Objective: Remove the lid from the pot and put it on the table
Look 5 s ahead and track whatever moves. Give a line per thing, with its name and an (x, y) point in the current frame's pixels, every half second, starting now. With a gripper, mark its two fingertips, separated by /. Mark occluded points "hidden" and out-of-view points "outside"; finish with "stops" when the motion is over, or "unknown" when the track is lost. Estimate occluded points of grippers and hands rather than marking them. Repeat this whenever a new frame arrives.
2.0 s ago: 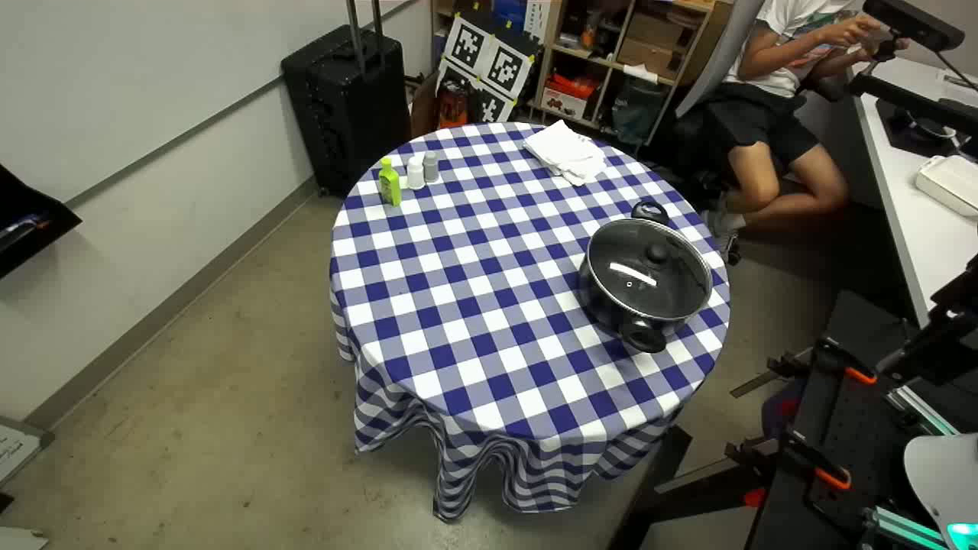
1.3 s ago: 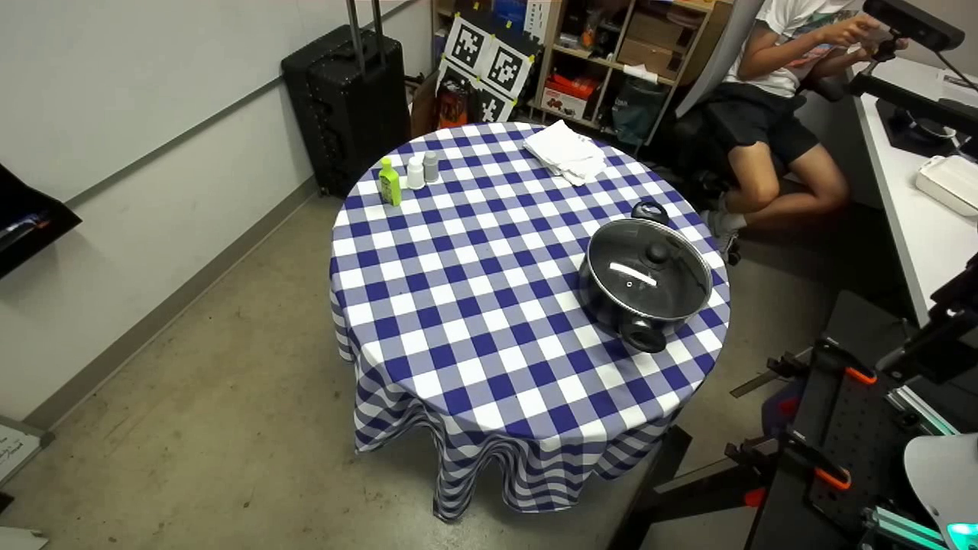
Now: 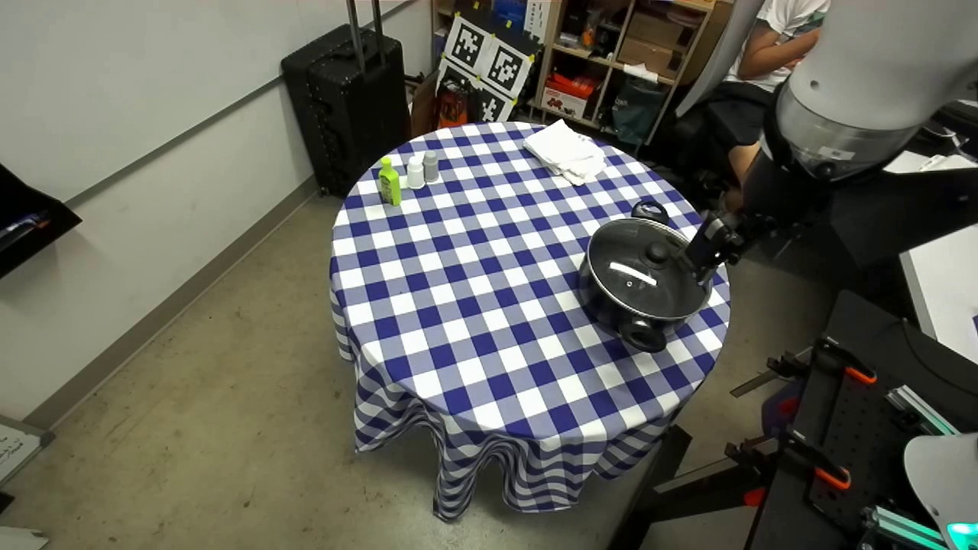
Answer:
gripper: (761, 252)/(698, 275) (722, 217)/(664, 233) (708, 189)/(658, 201) (706, 203)/(663, 216) (700, 232)/(659, 246) (689, 248)/(649, 261) (681, 251)/(641, 263) (678, 245)/(639, 257) (669, 250)/(648, 256) (668, 250)/(648, 256) (663, 238)/(642, 246)

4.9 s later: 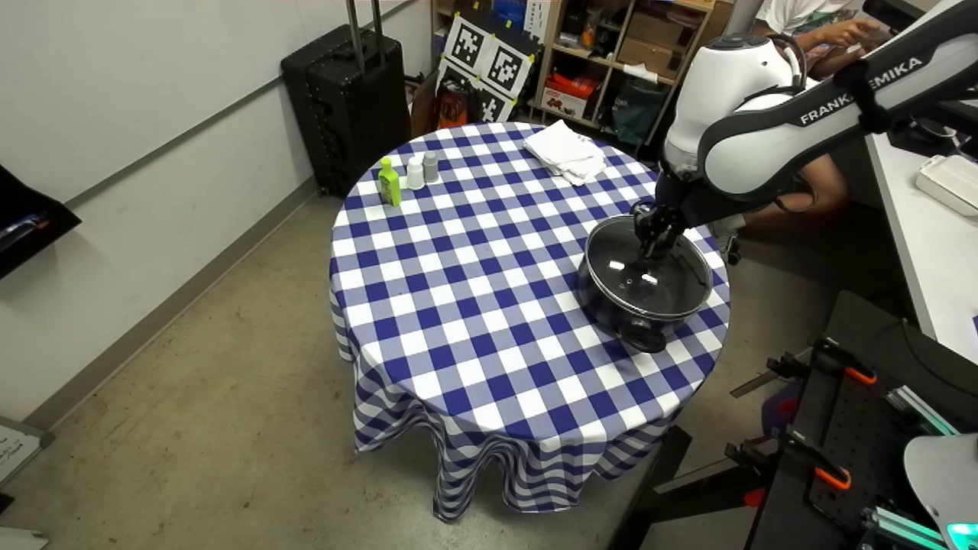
glass pot lid with black knob: (649, 264) (642, 237) (634, 273) (607, 342) (568, 353) (534, 354) (524, 330) (528, 324) (531, 334) (533, 347) (533, 351)
gripper: (665, 245)/(645, 252) (662, 215)/(641, 225) (658, 246)/(633, 260) (632, 320)/(603, 333) (590, 338)/(561, 349) (549, 337)/(521, 345) (540, 310)/(514, 317) (543, 305)/(520, 311) (550, 319)/(527, 326) (549, 332)/(526, 339) (553, 327)/(514, 337)

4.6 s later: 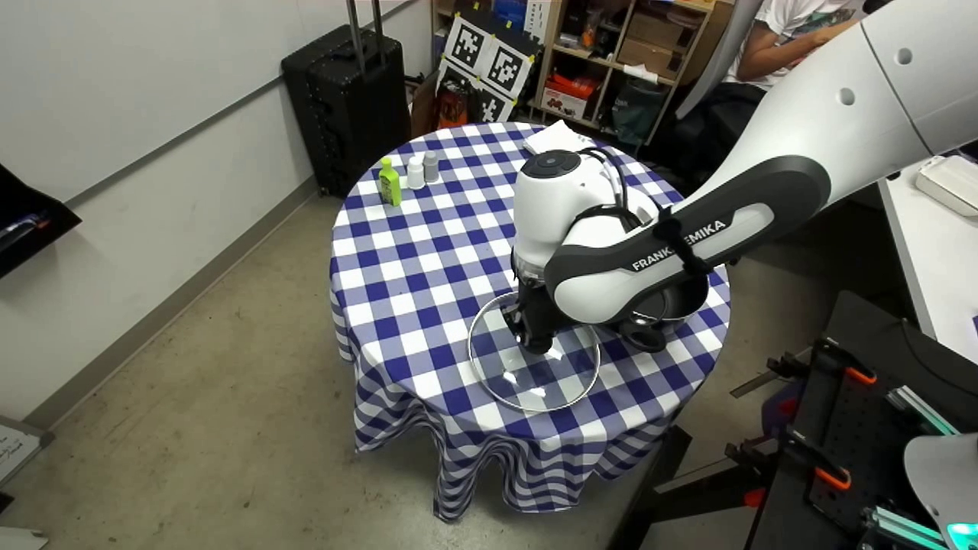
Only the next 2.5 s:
gripper: (549, 333)/(525, 340) (554, 323)/(511, 335) (558, 294)/(509, 306) (617, 238)/(565, 255) (694, 214)/(638, 236) (730, 219)/(672, 242)

